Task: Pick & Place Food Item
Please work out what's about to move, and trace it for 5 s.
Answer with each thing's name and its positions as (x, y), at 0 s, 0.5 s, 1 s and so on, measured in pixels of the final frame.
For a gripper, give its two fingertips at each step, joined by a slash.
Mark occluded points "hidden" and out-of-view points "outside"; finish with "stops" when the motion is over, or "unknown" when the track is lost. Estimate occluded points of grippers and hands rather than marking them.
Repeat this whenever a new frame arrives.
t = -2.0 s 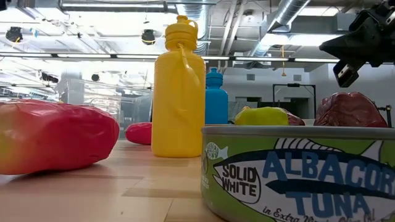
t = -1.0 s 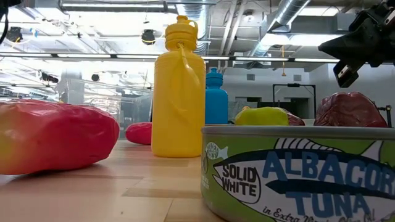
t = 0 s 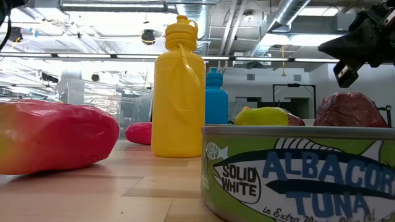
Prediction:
robot's left gripper: outside outside outside outside outside outside outside outside outside (195, 1)/outside (191, 25)/(180, 0)

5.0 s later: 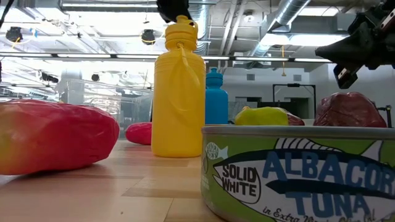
yellow water bottle: (179, 94) (179, 94) (179, 94) (184, 61) (188, 35) hidden hidden hidden hidden hidden hidden
robot's left gripper: (191, 25)/(180, 0) (194, 33)/(186, 14) (193, 31)/(187, 19) (192, 27)/(190, 23) outside outside outside outside outside outside outside

